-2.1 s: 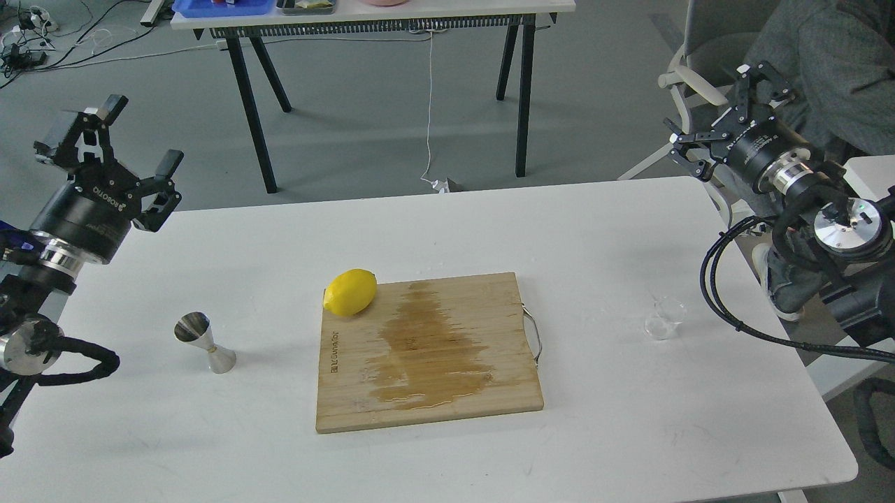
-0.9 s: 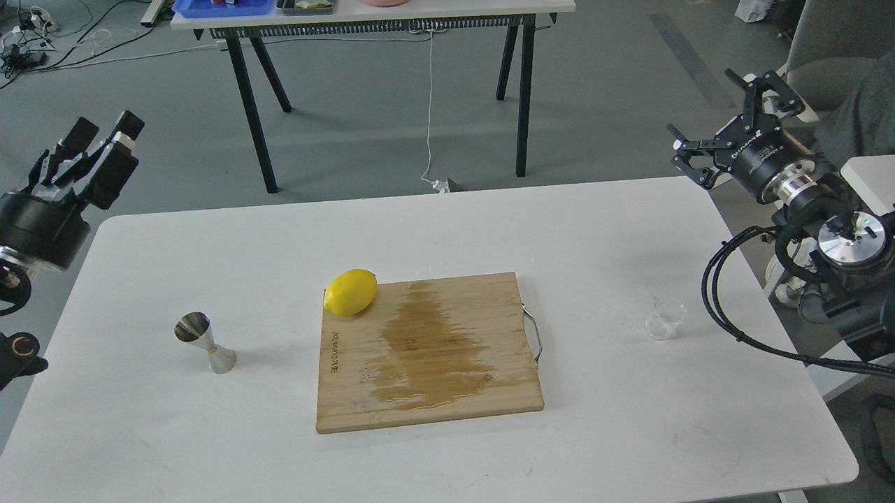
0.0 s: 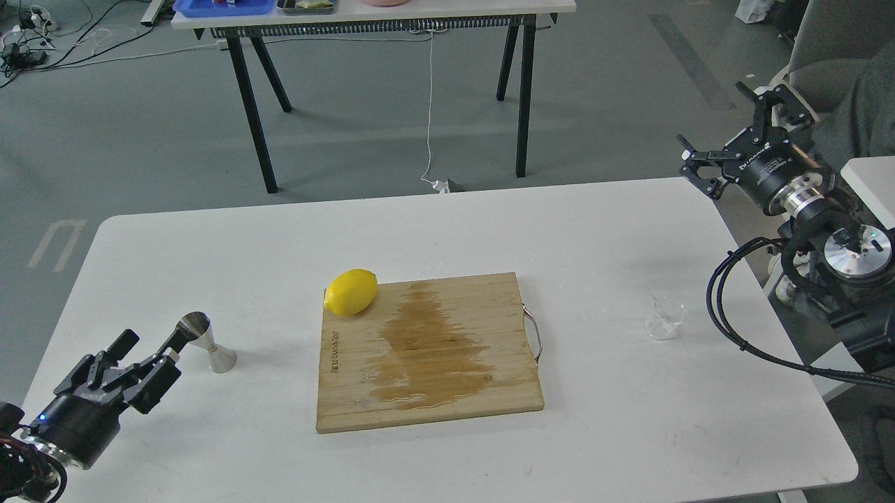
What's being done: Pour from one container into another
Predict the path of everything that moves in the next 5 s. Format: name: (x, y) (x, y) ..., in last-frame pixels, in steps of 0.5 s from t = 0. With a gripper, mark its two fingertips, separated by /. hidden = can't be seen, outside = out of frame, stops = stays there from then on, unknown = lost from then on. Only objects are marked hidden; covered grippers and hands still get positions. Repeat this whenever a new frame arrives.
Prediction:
steel jigger: (207, 342) (207, 342) (207, 342) (209, 341) (219, 333) (248, 302) (369, 226) (418, 245) (435, 301) (439, 307) (439, 321)
left gripper: (131, 334)/(179, 342) (156, 364)/(204, 363) (177, 355)/(226, 349) (200, 342)/(247, 333) (225, 314)/(251, 313) (251, 292)/(270, 294) (367, 219)/(393, 217) (409, 239)/(441, 242) (420, 294)/(457, 305) (422, 297)/(464, 309) (427, 294)/(471, 315)
right gripper: (680, 136)/(738, 84) (678, 138)/(738, 87) (680, 139)/(740, 87) (683, 141)/(744, 90) (689, 142)/(750, 91) (692, 144)/(752, 93) (700, 140)/(761, 88) (703, 132)/(765, 81) (703, 123)/(767, 73) (697, 126)/(758, 74) (698, 126)/(760, 74)

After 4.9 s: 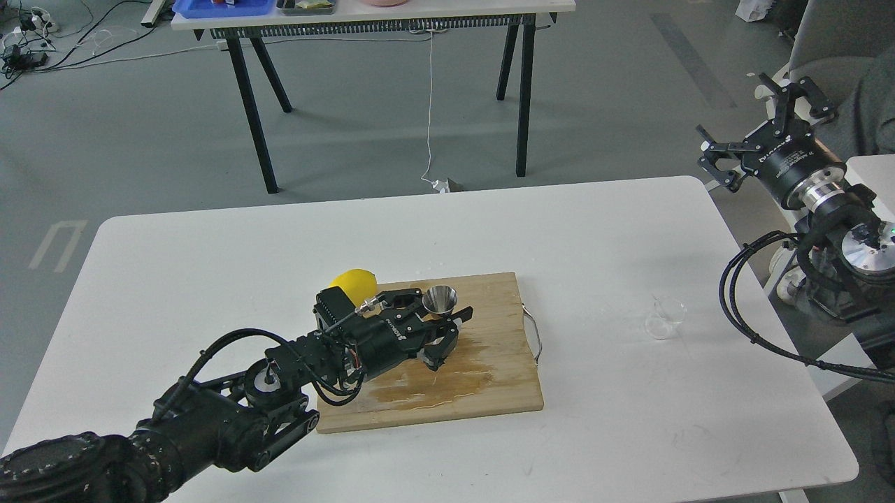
left gripper: (422, 295)/(470, 313) (441, 291)/(475, 324) (435, 296)/(477, 334) (423, 306)/(477, 339) (417, 307)/(455, 342) (381, 313)/(418, 345) (171, 154)/(212, 150) (131, 105)/(144, 153) (119, 109)/(136, 163) (144, 140)/(162, 193) (155, 158)/(172, 209)
right gripper: (698, 126)/(759, 74) (700, 128)/(762, 76) (702, 129)/(763, 77) (701, 130)/(762, 78) (702, 134)/(765, 84) (701, 137)/(764, 85) (702, 136)/(765, 85) (689, 154)/(749, 107) (681, 143)/(750, 112) (773, 181)/(848, 174) (748, 313)/(832, 304)

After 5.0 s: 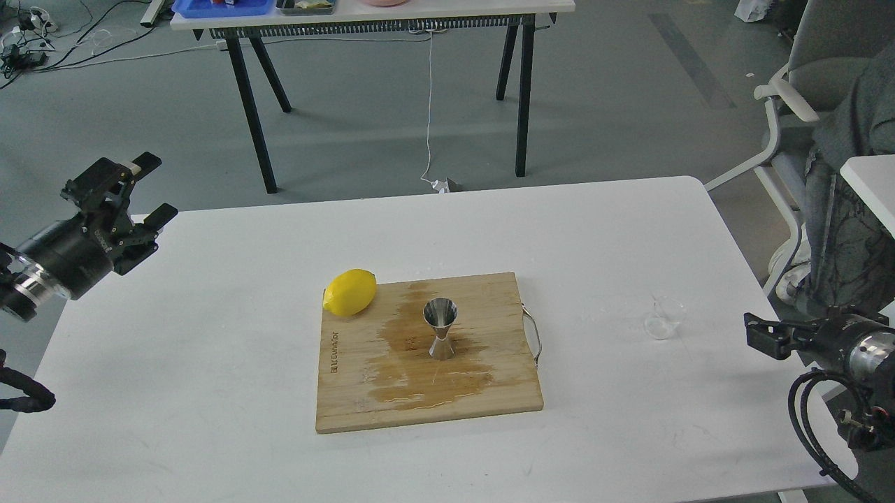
small clear glass cup: (664, 320) (664, 320) (664, 320) (664, 320) (664, 320) (664, 320) (662, 319) (654, 296) (632, 255) (512, 216) (464, 239)
left gripper: (155, 159)/(172, 210) (158, 166)/(174, 216) (163, 172)/(179, 222) (162, 177)/(179, 226) (161, 180)/(178, 229) (161, 180)/(177, 229) (159, 181)/(175, 230) (157, 182)/(174, 232) (159, 183)/(175, 232) (166, 184)/(183, 233) (168, 186)/(183, 236)
right gripper: (747, 320)/(831, 310) (698, 346)/(754, 326) (665, 347)/(717, 323) (647, 338)/(696, 313) (635, 332)/(683, 308) (635, 327)/(675, 308) (640, 325)/(671, 310) (634, 303)/(663, 288) (613, 263)/(642, 246) (502, 237)/(527, 197) (469, 261)/(474, 217)

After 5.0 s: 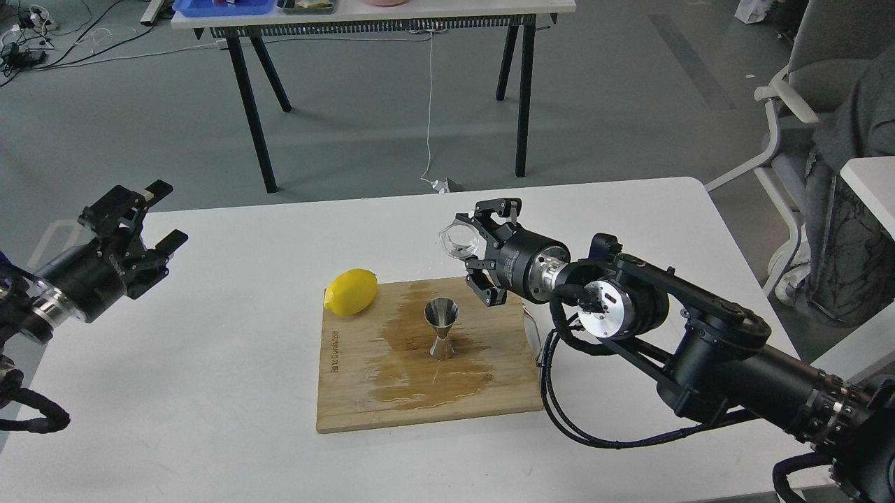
small clear glass cup: (461, 240) (442, 251) (434, 260) (436, 262) (437, 263) (434, 265) (430, 266) (432, 264) (438, 253) (457, 228) (577, 219)
right gripper: (467, 263)/(471, 218) (451, 266)/(440, 224) (440, 269)/(426, 236) (436, 268)/(425, 241) (433, 266)/(423, 245) (428, 265)/(419, 249) (421, 263)/(415, 251) (423, 261)/(417, 249) (430, 252)/(424, 239) (457, 237)/(448, 210) (561, 227)/(592, 211)

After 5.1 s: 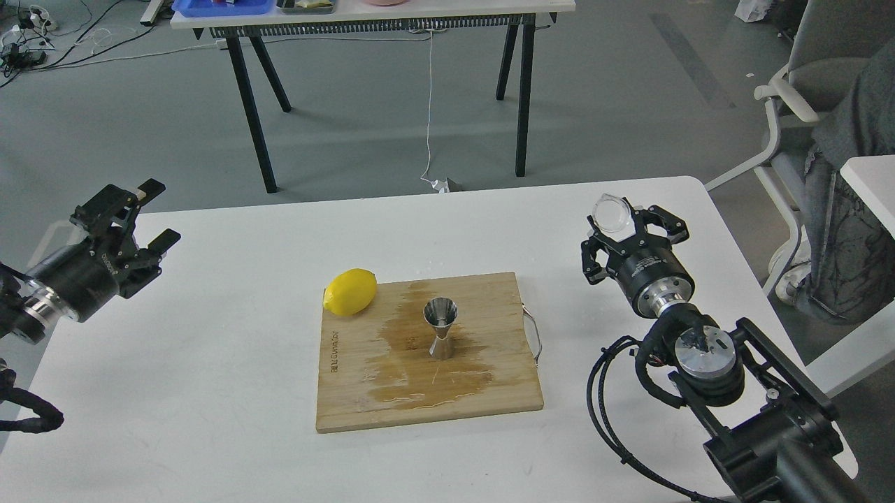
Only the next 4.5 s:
small clear glass cup: (611, 218) (661, 277) (677, 311) (675, 311) stops
left gripper: (159, 184)/(176, 235) (151, 180)/(169, 230) (150, 182)/(168, 231) (151, 182)/(169, 231) (152, 183)/(170, 232) (152, 183)/(170, 232) (154, 184)/(172, 233) (155, 185)/(173, 235) (142, 179)/(167, 230) (131, 172)/(162, 224)
right gripper: (590, 225)/(632, 212) (638, 280)/(680, 276) (654, 314)/(695, 313) (652, 311)/(693, 311) (648, 310)/(692, 309) (644, 308)/(700, 306) (647, 283)/(715, 278) (654, 213)/(719, 189) (648, 145)/(704, 88) (656, 159)/(710, 106)

